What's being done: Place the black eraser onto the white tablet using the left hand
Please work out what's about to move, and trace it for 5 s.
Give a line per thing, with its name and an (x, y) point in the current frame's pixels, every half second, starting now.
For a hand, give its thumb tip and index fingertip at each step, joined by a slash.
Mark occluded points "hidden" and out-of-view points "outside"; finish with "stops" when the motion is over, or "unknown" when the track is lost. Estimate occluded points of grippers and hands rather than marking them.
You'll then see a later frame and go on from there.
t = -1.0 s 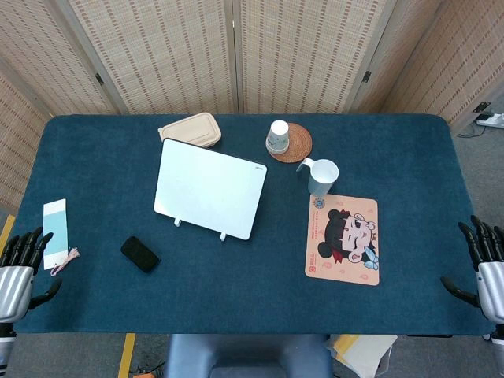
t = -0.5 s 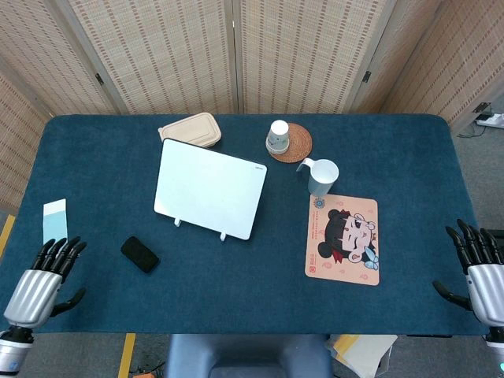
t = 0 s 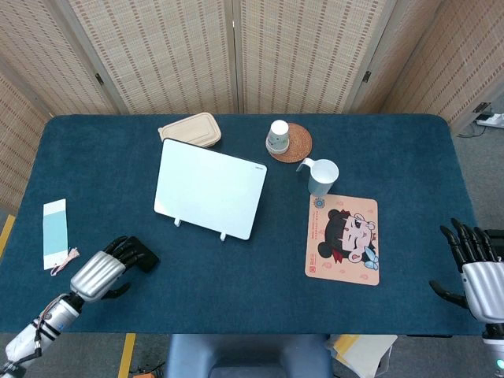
black eraser: (140, 254) (140, 254) (140, 254) (140, 254) (140, 254) (140, 254) (141, 253) (144, 231) (169, 212) (196, 205) (206, 197)
left robot hand: (129, 284)/(144, 255) (147, 270)/(166, 250) (146, 268)/(163, 246) (144, 267)/(161, 245) (143, 268)/(159, 248) (143, 266)/(157, 248) (143, 266)/(157, 249) (146, 245)/(157, 224) (172, 225)/(181, 202) (200, 218)/(207, 196) (210, 208)/(218, 187)
right robot hand: (430, 281)/(441, 227) (428, 280)/(437, 225) (428, 278)/(437, 223) (426, 277)/(435, 222) (425, 277)/(433, 223) (425, 276)/(434, 222) (423, 278)/(431, 223) (420, 280)/(427, 225) (423, 280)/(430, 225) (424, 280)/(431, 225) (428, 279)/(436, 223)

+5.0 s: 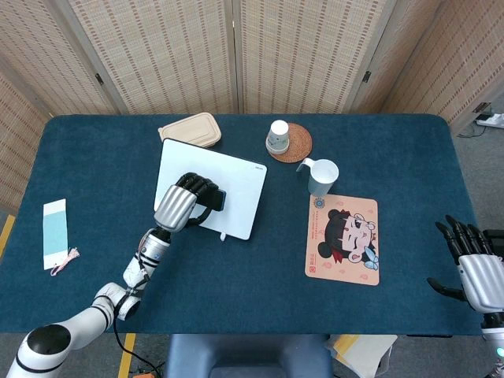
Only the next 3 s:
left robot hand: (210, 208)/(218, 187) (217, 209)/(225, 189) (219, 208)/(228, 183) (219, 208)/(229, 180) (186, 220)/(193, 189) (97, 260)/(95, 222) (60, 279)/(52, 237)
right robot hand: (428, 279)/(436, 223) (432, 278)/(441, 222) (432, 278)/(443, 222) (433, 278)/(444, 222) (428, 283)/(437, 227) (431, 281)/(442, 225) (435, 279)/(449, 224)

